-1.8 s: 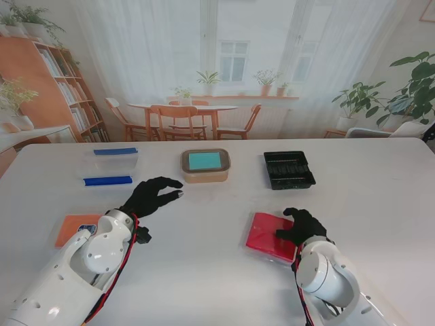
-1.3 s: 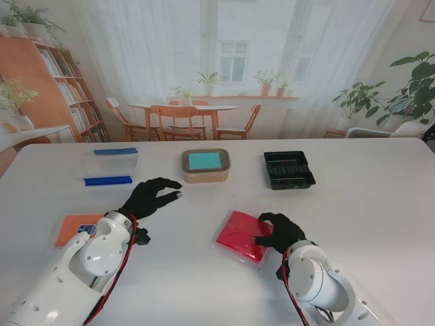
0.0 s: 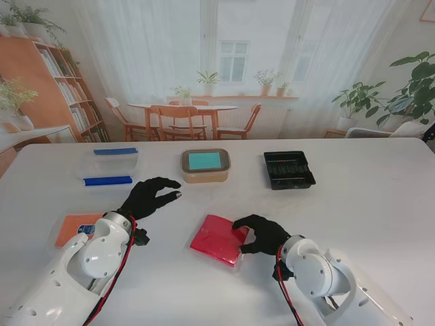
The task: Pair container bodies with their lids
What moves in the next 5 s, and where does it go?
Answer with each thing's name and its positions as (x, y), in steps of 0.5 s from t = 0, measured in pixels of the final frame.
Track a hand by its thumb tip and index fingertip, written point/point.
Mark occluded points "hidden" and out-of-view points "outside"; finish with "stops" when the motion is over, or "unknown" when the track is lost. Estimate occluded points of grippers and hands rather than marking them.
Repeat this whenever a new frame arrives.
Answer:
clear lid with red top: (218, 241) (209, 245) (207, 246) (205, 246) (207, 251) (209, 255) (211, 255) stops
left hand: (181, 194)/(181, 186) (183, 195)/(183, 187) (189, 209)/(188, 203) (195, 224)/(194, 219) (192, 238)/(190, 232) (188, 253)/(186, 246) (187, 258)/(186, 251) (192, 262)/(192, 256) (187, 244)/(188, 237) (184, 214)/(185, 206) (184, 206)/(184, 198)
right hand: (239, 249)/(232, 228) (235, 257)/(226, 235) (233, 258)/(224, 236) (231, 259)/(222, 237) (229, 257)/(220, 235) (228, 255)/(219, 233) (224, 249)/(216, 226) (233, 236)/(228, 213) (257, 214)/(255, 190) (276, 195)/(279, 177) (281, 194)/(280, 176)

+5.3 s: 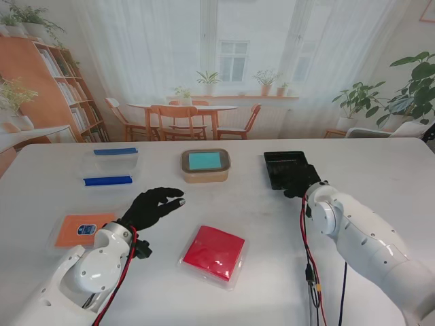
black plastic tray: (289, 170) (289, 173) (279, 185) (265, 193) (254, 196) (244, 198) (235, 201) (232, 203) stops
left hand: (184, 202)/(184, 194) (183, 201)/(182, 194) (186, 202)/(186, 195) (186, 206)/(186, 198) (185, 208)/(186, 199) (185, 209)/(185, 199) (185, 209)/(185, 200) (185, 210)/(186, 200) (186, 210)/(187, 201) (188, 214)/(187, 208) (191, 222)/(186, 227)
right hand: (285, 194)/(281, 176) (282, 193)/(277, 176) (272, 205)/(265, 187) (260, 214)/(252, 195) (251, 218)/(242, 199) (243, 221)/(233, 201) (234, 224)/(224, 204) (231, 225)/(221, 205) (228, 221)/(224, 202) (234, 221)/(235, 207) (245, 243)/(255, 236)

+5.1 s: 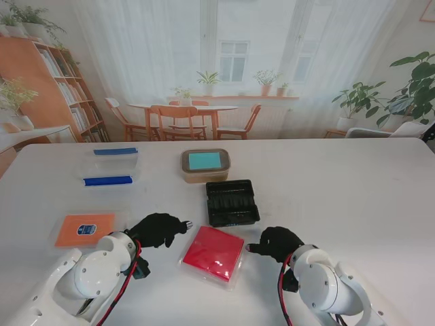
clear lid with red top: (213, 254) (213, 254) (213, 255) (212, 256) (208, 258) (207, 258) (211, 247) (215, 236) (220, 220) (226, 207) (230, 200)
left hand: (192, 224)/(186, 231) (197, 228)/(188, 236) (199, 230)/(189, 239) (202, 233)/(190, 242) (202, 237)/(190, 247) (201, 238)/(190, 247) (204, 230)/(192, 237) (206, 221)/(194, 228) (211, 207)/(199, 215) (217, 195)/(205, 205) (222, 188)/(208, 198)
right hand: (247, 248)/(259, 243) (242, 251)/(256, 252) (234, 254)/(247, 258) (226, 255)/(239, 263) (220, 258)/(233, 267) (218, 259)/(231, 266) (220, 248)/(234, 253) (221, 237)/(237, 240) (225, 221)/(241, 223) (231, 203)/(247, 209) (235, 193)/(251, 200)

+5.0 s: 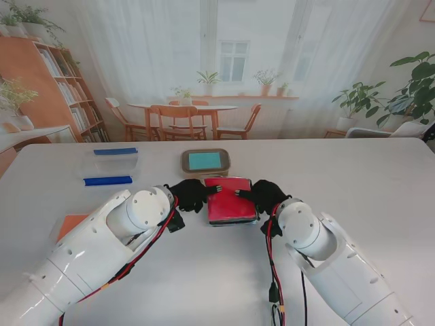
left hand: (222, 188)/(208, 198) (222, 190)/(209, 200) (222, 192)/(209, 202) (223, 192)/(210, 203) (224, 191)/(210, 205) (223, 193)/(210, 207) (223, 194)/(210, 207) (223, 191)/(210, 205) (223, 188)/(211, 204) (223, 186)/(211, 201) (223, 184)/(211, 199)
right hand: (235, 193)/(251, 200) (237, 191)/(252, 198) (238, 193)/(254, 199) (240, 194)/(255, 200) (243, 196)/(257, 198) (243, 200)/(257, 200) (243, 201)/(258, 199) (243, 198)/(257, 197) (242, 196)/(257, 195) (241, 193)/(257, 193) (242, 190)/(257, 192)

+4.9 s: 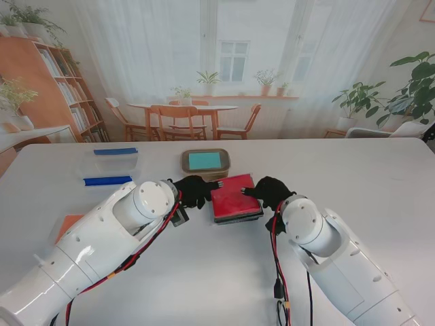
left hand: (223, 184)/(211, 199) (226, 182)/(213, 198) (226, 181)/(213, 197) (226, 181)/(213, 196) (225, 179)/(213, 195) (222, 177)/(211, 192) (216, 176)/(207, 190) (211, 184)/(203, 190) (212, 201)/(205, 190) (209, 204)/(207, 187) (210, 209)/(210, 190)
right hand: (241, 190)/(256, 192) (243, 190)/(258, 192) (245, 190)/(259, 192) (245, 190)/(259, 191) (245, 191)/(259, 190) (246, 188)/(258, 185) (244, 188)/(252, 179) (244, 199)/(245, 183) (258, 208)/(252, 187) (267, 207)/(264, 187) (264, 205)/(262, 187)

